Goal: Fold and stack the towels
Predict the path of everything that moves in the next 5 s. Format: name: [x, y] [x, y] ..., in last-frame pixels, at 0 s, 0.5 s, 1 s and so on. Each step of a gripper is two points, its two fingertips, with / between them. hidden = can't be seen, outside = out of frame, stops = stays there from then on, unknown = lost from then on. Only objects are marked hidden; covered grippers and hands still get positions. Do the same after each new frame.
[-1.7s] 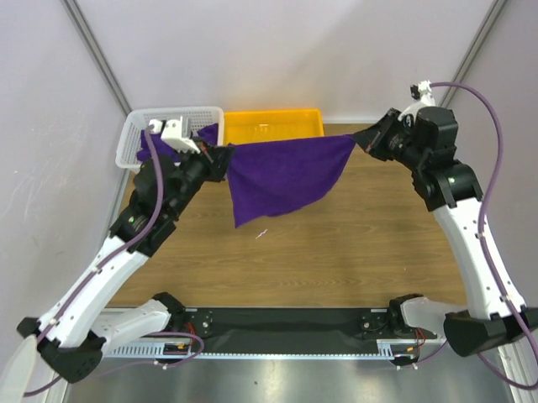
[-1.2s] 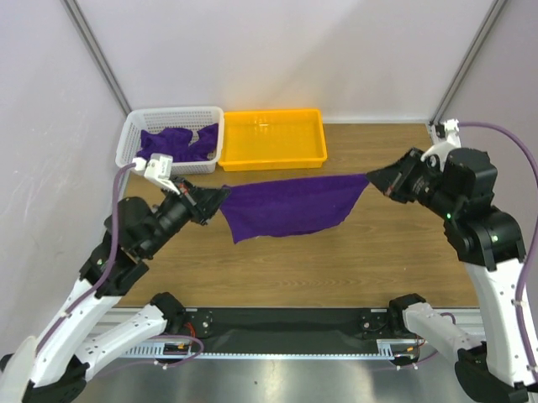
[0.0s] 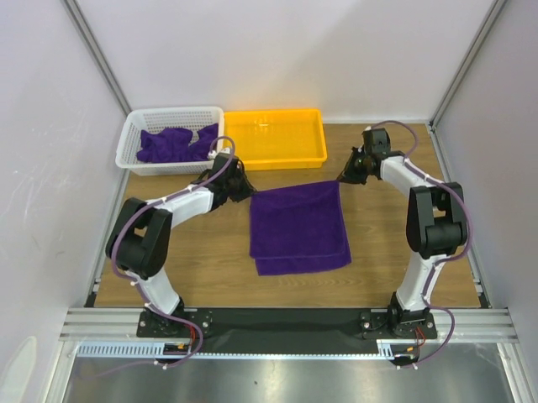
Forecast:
purple towel: [298, 229] [300, 223] stops
robot's left gripper: [256, 192]/[256, 192] [244, 190]/[264, 182] [245, 238]/[265, 227] [249, 249]/[263, 238] [257, 246]/[260, 244] [258, 245]/[258, 245] [258, 246]/[258, 246] [256, 243]/[256, 243] [260, 206]/[260, 206] [258, 202]/[258, 202] [258, 235]/[258, 235]
robot's right gripper: [338, 180]/[338, 180] [329, 167]/[347, 175] [340, 200]/[357, 209] [338, 214]/[350, 221] [336, 218]/[348, 225] [338, 232]/[348, 237] [340, 237]/[347, 240] [344, 237]/[344, 237] [347, 181]/[347, 181] [350, 174]/[350, 174] [356, 208]/[356, 208]

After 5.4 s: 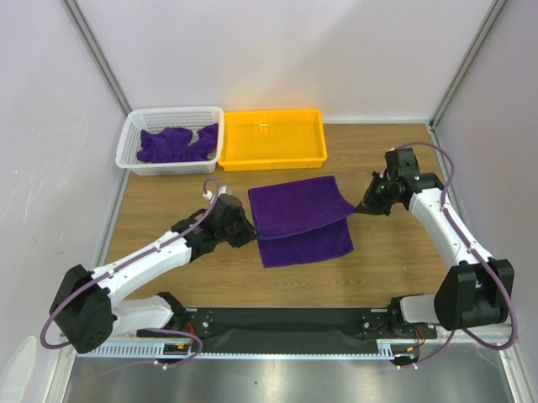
robot's left gripper: [260, 235]/[260, 235] [259, 230]/[259, 230] [264, 256]/[264, 256] [260, 268]/[260, 268] [252, 252]/[273, 244] [248, 235]/[270, 227] [255, 236]/[272, 229] [263, 233]/[263, 233] [259, 233]/[259, 233] stops
robot's right gripper: [357, 210]/[357, 210] [359, 209]/[359, 209] [359, 242]/[359, 242] [358, 254]/[358, 254] [347, 237]/[368, 246] [339, 207]/[359, 215] [340, 204]/[360, 211] [338, 210]/[357, 217] [326, 215]/[341, 219] [328, 217]/[339, 220] [331, 221]/[331, 221]

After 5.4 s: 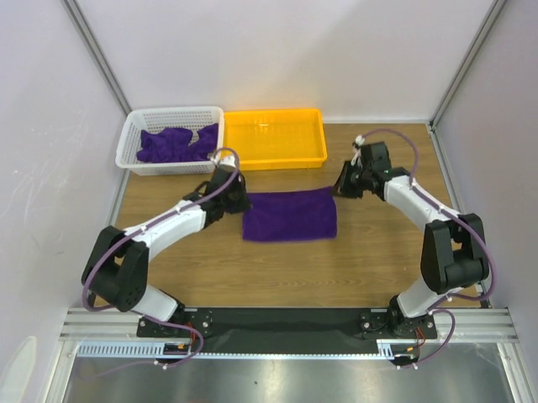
purple towel: [290, 215] [288, 189] [289, 200] [290, 189] [290, 210] [289, 236] [289, 255] [290, 256] [291, 232] [290, 213] [290, 208]
robot's left gripper: [250, 204]/[250, 204] [244, 160]/[244, 160] [243, 193]/[243, 193] [252, 184]/[252, 184] [249, 200]/[249, 200] [240, 222]/[240, 222] [237, 250]/[237, 250] [243, 252]/[243, 252] [250, 213]/[250, 213] [249, 194]/[250, 193] [233, 196]/[252, 187]
robot's right gripper: [331, 194]/[331, 194] [337, 154]/[337, 154] [341, 187]/[341, 187] [336, 178]/[336, 178] [340, 197]/[340, 197] [348, 227]/[348, 227] [351, 246]/[351, 246] [341, 241]/[341, 241] [333, 204]/[333, 204] [331, 190]/[331, 190] [325, 176]/[340, 185]

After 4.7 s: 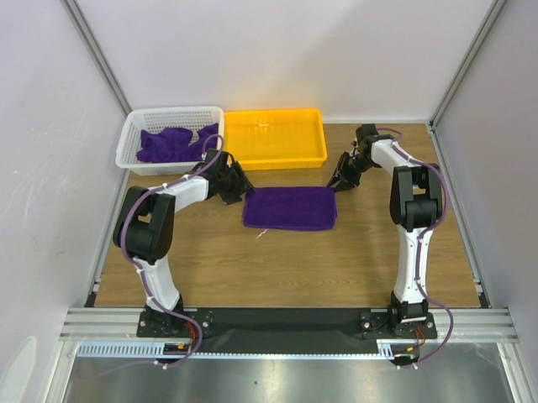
robot's left gripper: [242, 198]/[254, 190] [232, 202]/[252, 194] [237, 222]/[256, 217] [244, 221]/[257, 218] [248, 221]/[258, 218] [248, 221]/[256, 219] [243, 223]/[254, 220] [247, 223]/[249, 222] [245, 226]/[252, 224] stops
robot's right gripper: [328, 187]/[333, 191] [328, 181]/[344, 191] [327, 218]/[344, 226] [323, 215]/[337, 222] [324, 223]/[335, 230] [325, 224]/[331, 228] [327, 225]/[330, 228] stops

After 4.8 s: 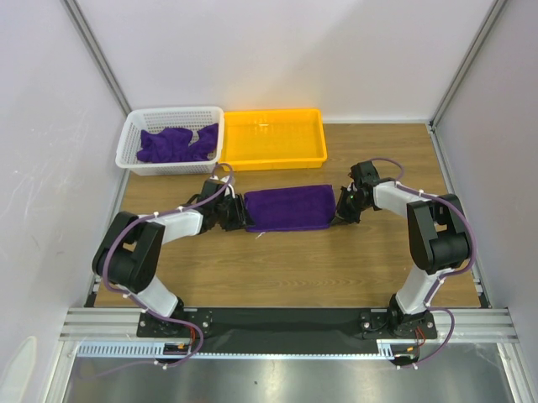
purple towel: [289, 208] [288, 208] [293, 203] [287, 206] [281, 210] [276, 217] [276, 217] [275, 217] [275, 217] [276, 215] [276, 212]
robot's left gripper: [247, 227]/[254, 224] [250, 228]/[252, 227] [251, 209]/[251, 209] [246, 195]/[246, 195] [245, 206]/[245, 206] [237, 247]/[240, 244] [239, 250]/[251, 241] [244, 251]/[252, 245] [243, 249]/[249, 245] [246, 248]/[246, 248] [243, 229]/[243, 229]
robot's right gripper: [330, 223]/[330, 223] [330, 223]/[330, 223] [328, 195]/[328, 195] [329, 174]/[329, 174] [325, 178]/[325, 178] [320, 210]/[320, 210] [318, 209]/[318, 209] [318, 211]/[318, 211] [317, 211]/[317, 211] [316, 211]/[316, 211] [313, 193]/[313, 193]

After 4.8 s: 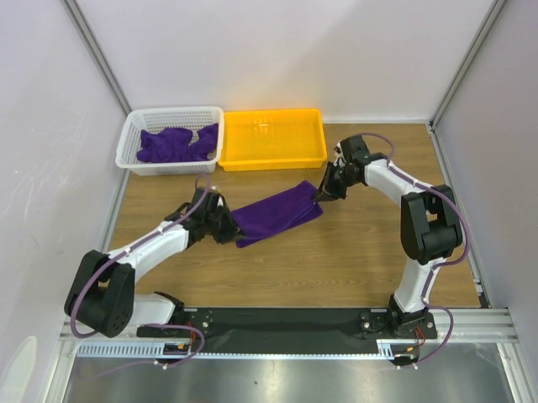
purple towel: [277, 214] [273, 207] [271, 197] [272, 202] [273, 203] [274, 204] [274, 205] [275, 206] [278, 204] stops
robot's left gripper: [245, 236]/[245, 236] [227, 210]/[227, 210] [224, 199]/[224, 199] [235, 220]/[235, 220] [237, 229]/[237, 229] [240, 231]/[240, 231] [241, 230]/[241, 230] [243, 236]/[243, 236] [239, 240]/[243, 237] [231, 202]/[244, 194] [246, 204]/[250, 201]
robot's right gripper: [314, 200]/[314, 200] [307, 172]/[307, 172] [300, 161]/[300, 161] [308, 180]/[308, 180] [314, 187]/[314, 187] [319, 193]/[319, 193] [320, 194]/[320, 194] [322, 199]/[322, 199] [322, 197]/[324, 198] [324, 180]/[334, 184] [304, 167]/[309, 169]

